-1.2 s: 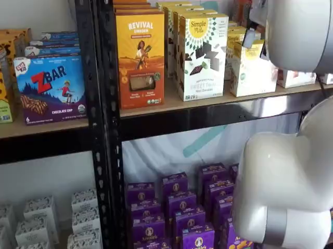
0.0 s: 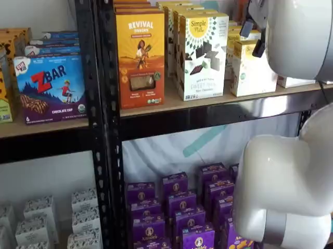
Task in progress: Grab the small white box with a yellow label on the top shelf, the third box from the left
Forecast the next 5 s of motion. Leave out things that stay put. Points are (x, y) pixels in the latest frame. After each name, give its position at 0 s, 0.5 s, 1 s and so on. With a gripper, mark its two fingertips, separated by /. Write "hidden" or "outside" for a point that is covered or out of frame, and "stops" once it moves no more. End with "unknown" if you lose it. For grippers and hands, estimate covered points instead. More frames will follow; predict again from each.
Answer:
small white box with yellow label: (254, 68) (254, 68) (254, 68) (254, 68) (255, 68) (256, 68) (257, 68) (257, 68) (258, 67) (259, 72) (261, 77)
robot gripper: (257, 56)/(243, 36) (256, 60)/(243, 41) (257, 64)/(244, 45) (258, 65)/(245, 46) (255, 65)/(245, 50) (254, 65)/(247, 53) (253, 65)/(247, 55) (253, 64)/(248, 54) (253, 63)/(248, 53) (255, 67)/(249, 57) (257, 71)/(251, 60)

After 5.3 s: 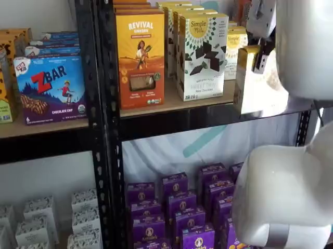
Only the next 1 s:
small white box with yellow label: (262, 79) (260, 89) (259, 95)
robot gripper: (258, 73)/(251, 62) (253, 85)/(247, 73) (252, 90)/(246, 78)

